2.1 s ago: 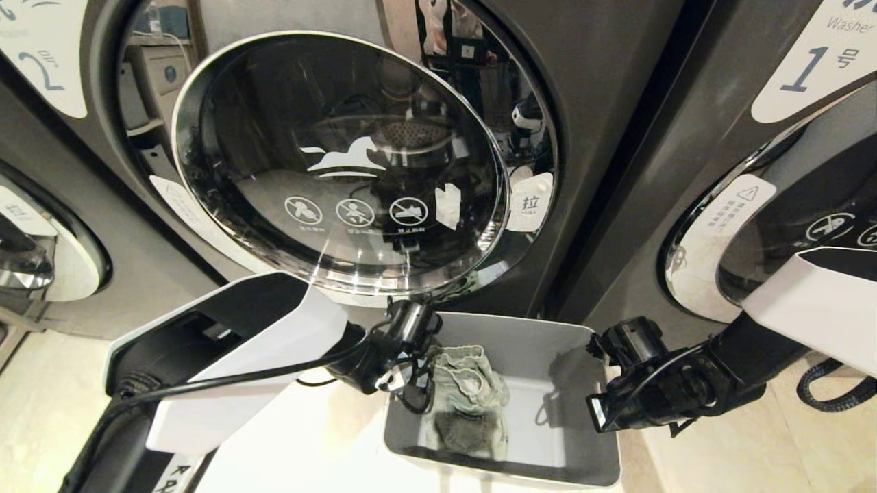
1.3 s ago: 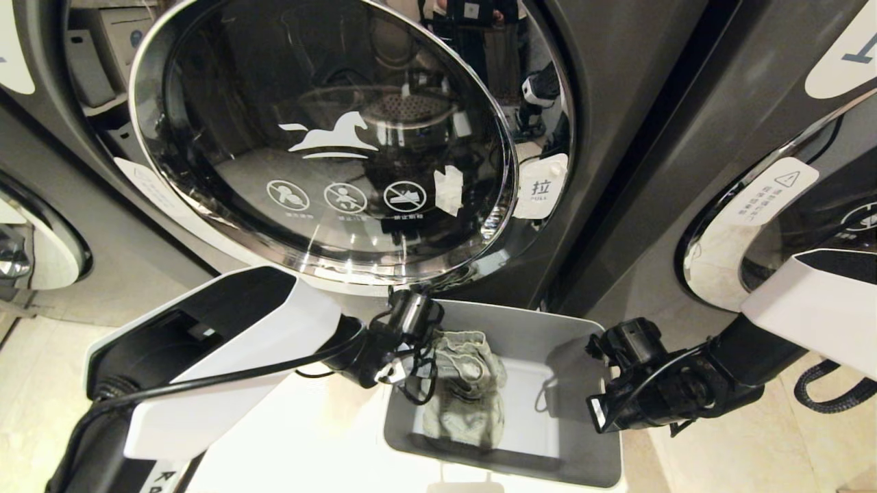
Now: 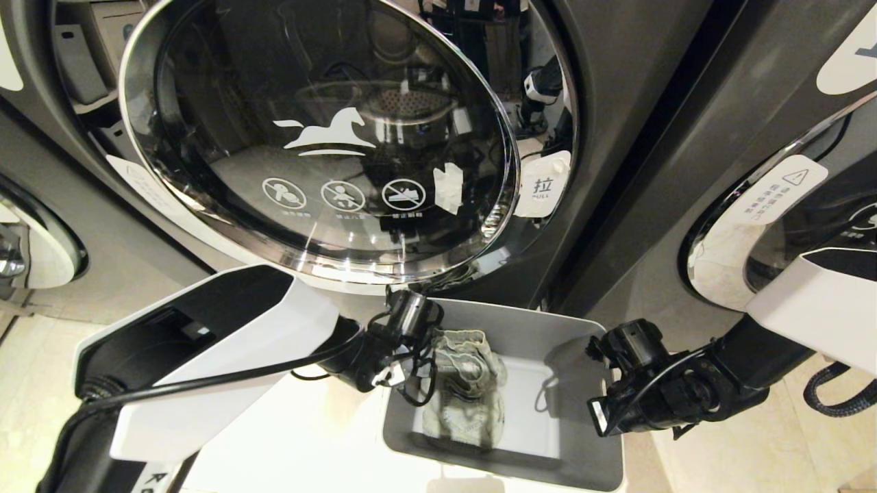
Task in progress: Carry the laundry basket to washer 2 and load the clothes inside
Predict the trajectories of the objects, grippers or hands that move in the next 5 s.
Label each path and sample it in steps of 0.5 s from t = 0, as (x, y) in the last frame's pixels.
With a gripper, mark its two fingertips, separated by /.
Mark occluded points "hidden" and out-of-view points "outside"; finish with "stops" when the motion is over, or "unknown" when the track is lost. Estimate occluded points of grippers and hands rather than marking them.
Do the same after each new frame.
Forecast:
grey plastic laundry basket: (503, 394) (496, 391) (488, 383) (493, 376) stops
robot's left gripper: (390, 367)/(393, 368) (381, 368)/(400, 372) (371, 363)/(409, 371) (363, 350)/(408, 358) (351, 343)/(397, 351) (350, 331)/(353, 331) (280, 310)/(282, 310) (170, 319)/(173, 319) (45, 378)/(49, 378) outside outside
robot's right gripper: (601, 418)/(606, 417) (593, 420)/(618, 414) (587, 420)/(632, 410) (588, 421)/(642, 409) (593, 421)/(645, 408) (630, 409)/(633, 408) (672, 382)/(675, 382) (755, 403)/(758, 403) (858, 445)/(861, 444) outside outside

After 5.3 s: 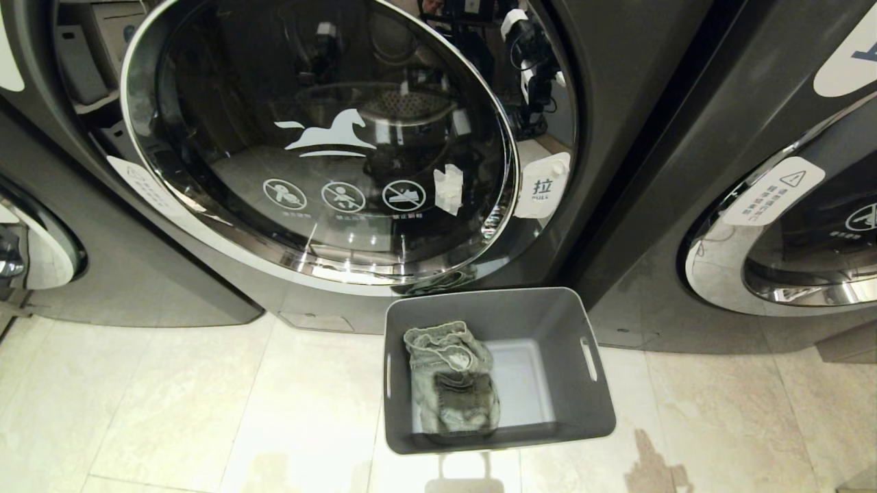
grey plastic laundry basket: (497, 371) (497, 371) (497, 371) (497, 371) (497, 377) (494, 391) (491, 402) (490, 412) (489, 420) (483, 421) (451, 422)
grey-green garment: (454, 378) (454, 378) (454, 378) (454, 378) (453, 386) (453, 401) (452, 412) (451, 420) (451, 427) (446, 427) (422, 425)

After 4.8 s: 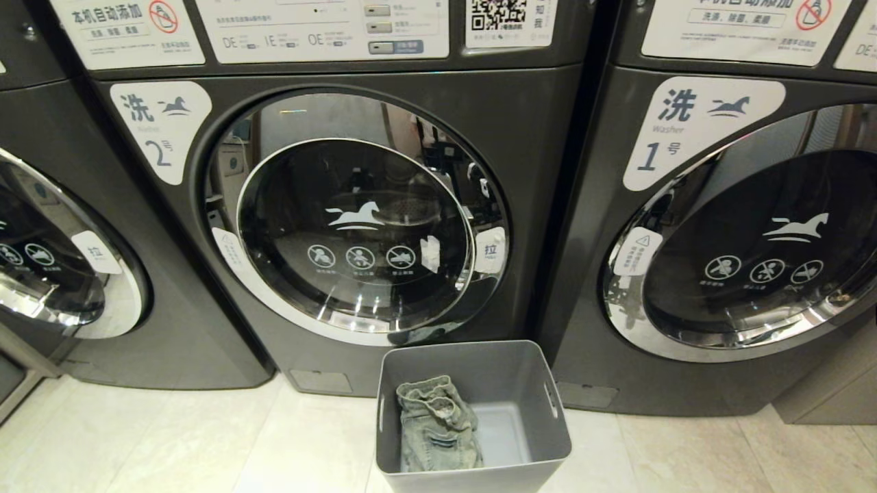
grey plastic laundry basket: (471, 422) (420, 422) (397, 421) (393, 420) (368, 428) (316, 446) (273, 461) stops
grey-green garment: (437, 426) (399, 425) (384, 420) (381, 419) (357, 429) (308, 451) (267, 470) stops
robot's left gripper: outside outside outside outside outside outside outside outside (30, 439)/(33, 439) (156, 347)/(158, 346) (158, 331)/(180, 323)

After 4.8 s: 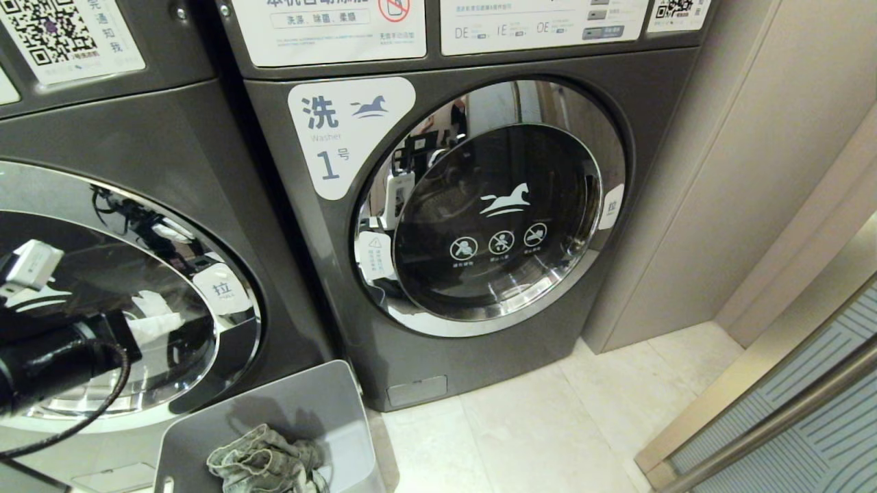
grey plastic laundry basket: (273, 461) (273, 461) (273, 461) (273, 461) (273, 461) (273, 461) (273, 461) (272, 461) (270, 458) (267, 452) (260, 442)
robot's left gripper: (168, 322)/(175, 320) (155, 359)/(188, 347) (156, 351)/(196, 339) (157, 338)/(196, 328) (160, 337)/(198, 324) (162, 337)/(200, 324) (160, 338)/(198, 324) (157, 341)/(196, 328) (145, 351)/(190, 336) (145, 351)/(191, 336) (137, 348)/(184, 333)

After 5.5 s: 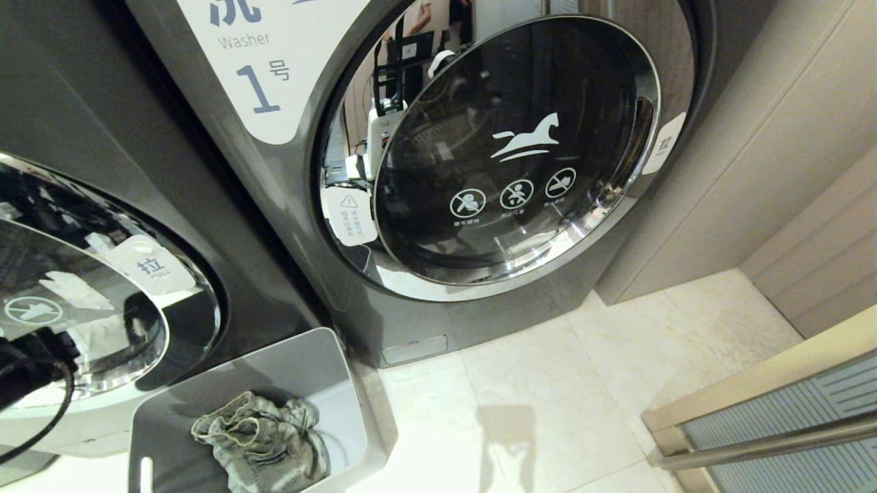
robot's left gripper: (53, 348)/(114, 324) (58, 323)/(108, 301) (85, 324)/(126, 306) (100, 314)/(138, 297) (130, 308)/(166, 294) (130, 291)/(166, 279) (135, 283)/(171, 271) (154, 280)/(188, 270) (163, 281)/(196, 272) stops

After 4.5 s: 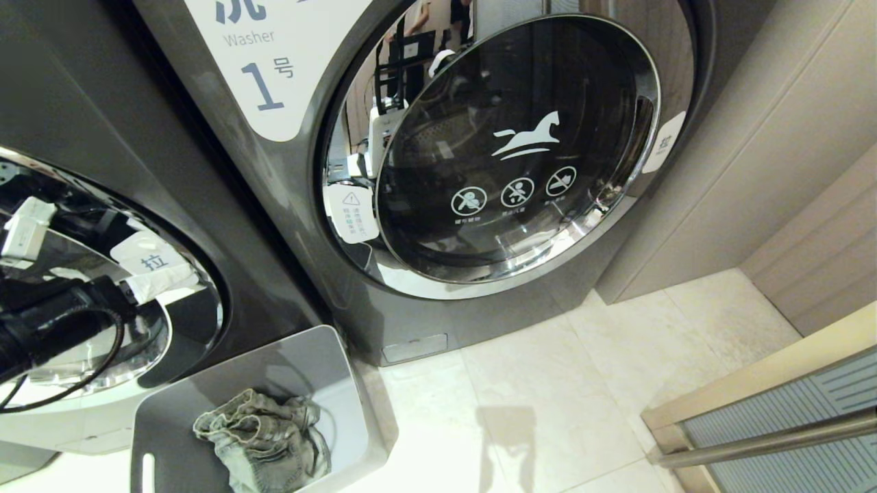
robot's left gripper: (164, 283)/(197, 274) (163, 283)/(196, 274) (162, 286)/(195, 277) (148, 288)/(183, 279) (114, 291)/(153, 280) (75, 312)/(119, 296) (51, 333)/(96, 312) (93, 324)/(127, 307) (111, 306)/(142, 291) (128, 296)/(157, 282) (135, 289)/(164, 276)

